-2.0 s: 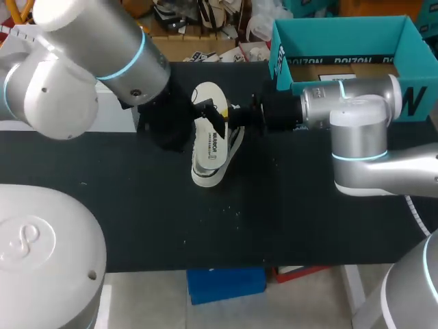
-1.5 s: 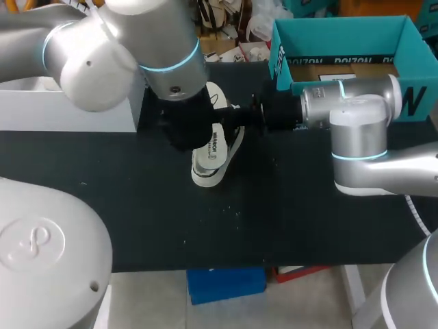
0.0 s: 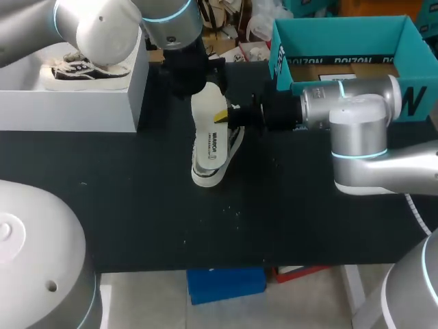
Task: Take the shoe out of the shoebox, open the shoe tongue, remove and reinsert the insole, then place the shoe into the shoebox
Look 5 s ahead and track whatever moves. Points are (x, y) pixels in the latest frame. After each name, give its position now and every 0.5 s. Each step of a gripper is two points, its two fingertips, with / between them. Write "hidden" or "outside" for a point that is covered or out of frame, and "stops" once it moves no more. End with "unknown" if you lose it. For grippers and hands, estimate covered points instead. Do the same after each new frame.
robot's left gripper: (223, 93)/(188, 98) (219, 77)/(186, 82) (222, 85)/(188, 91) (220, 115)/(184, 123) (213, 128)/(179, 142) (193, 131)/(168, 150) (184, 126)/(169, 150) (179, 124)/(176, 150) (184, 125)/(181, 147) (193, 125)/(192, 136) (205, 121)/(205, 130)

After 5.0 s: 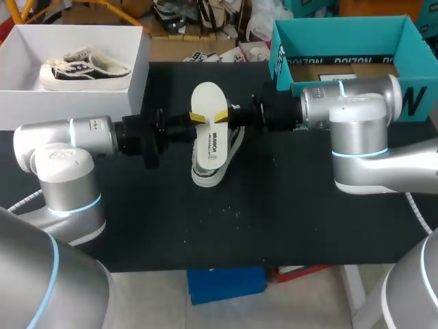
white insole: (210, 126) (210, 126) (211, 125) (195, 146) (179, 167) (171, 178) (172, 186) (174, 191) (176, 191) (177, 193) (168, 193)
robot's left gripper: (205, 121)/(205, 130) (209, 121)/(209, 125) (210, 122)/(210, 123) (198, 139)/(197, 140) (176, 163)/(175, 165) (170, 174)/(169, 175) (172, 181)/(171, 182) (176, 186)/(175, 187) (177, 186)/(176, 187) (178, 189)/(178, 190) (173, 188)/(172, 189)
robot's right gripper: (213, 120)/(214, 121) (213, 120)/(214, 121) (214, 120)/(214, 121) (228, 112)/(239, 130) (248, 116)/(268, 141) (259, 119)/(281, 144) (258, 118)/(280, 143) (266, 123)/(289, 147) stops

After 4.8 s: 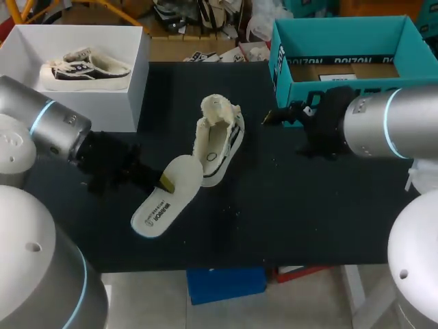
white insole: (168, 195) (166, 188) (172, 180) (179, 172) (189, 163) (199, 155) (205, 150) (205, 153) (209, 152) (211, 149) (214, 146)
robot's left gripper: (172, 191)/(171, 192) (172, 184)/(170, 186) (174, 172)/(173, 173) (183, 169)/(181, 170) (193, 160)/(192, 161) (203, 153)/(202, 153) (210, 145)/(208, 146) (211, 144)/(193, 155) (200, 160)/(197, 162) (202, 157)/(200, 158) (207, 150)/(206, 151)

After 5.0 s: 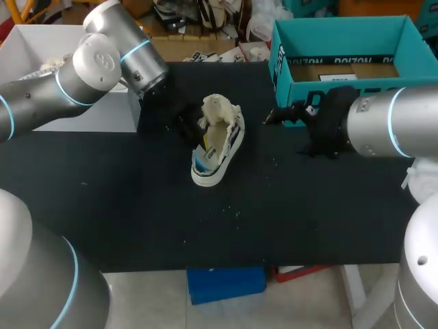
robot's left gripper: (207, 150)/(206, 151) (213, 149)/(201, 156) (203, 160)/(201, 161) (203, 156)/(202, 157) (208, 155)/(206, 156) (217, 157)/(204, 165) (206, 151)/(192, 156) (198, 161)/(197, 161) (203, 161)/(203, 161) (204, 168)/(204, 168) (198, 150)/(198, 150)

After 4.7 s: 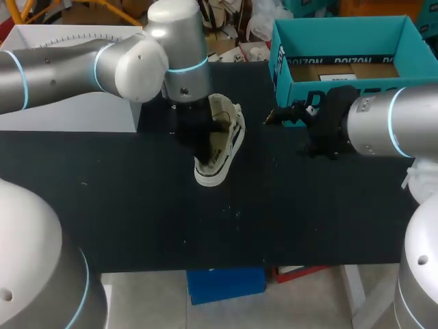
robot's left gripper: (207, 164)/(207, 164) (186, 136)/(186, 136) (173, 110)/(173, 110) (188, 94)/(188, 94) (208, 101)/(208, 101) (210, 115)/(210, 115) (193, 101)/(193, 101) (214, 90)/(214, 90) (228, 108)/(228, 108) (223, 128)/(223, 128) (228, 120)/(228, 120)

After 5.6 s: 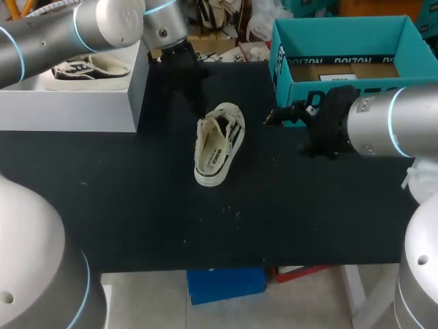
robot's left gripper: (205, 118)/(205, 118) (207, 116)/(207, 116) (210, 122)/(210, 122) (213, 125)/(213, 125) (198, 112)/(196, 113) (198, 104)/(173, 113) (196, 105)/(165, 117) (196, 105)/(165, 118) (196, 105)/(165, 118) (196, 105)/(165, 118) (185, 108)/(154, 122)
robot's right gripper: (269, 121)/(293, 146) (269, 121)/(293, 146) (269, 121)/(293, 146) (269, 121)/(293, 146) (269, 121)/(293, 146) (269, 121)/(293, 146) (269, 121)/(293, 146) (269, 121)/(293, 146) (269, 121)/(293, 146) (255, 117)/(285, 133) (238, 113)/(274, 120)

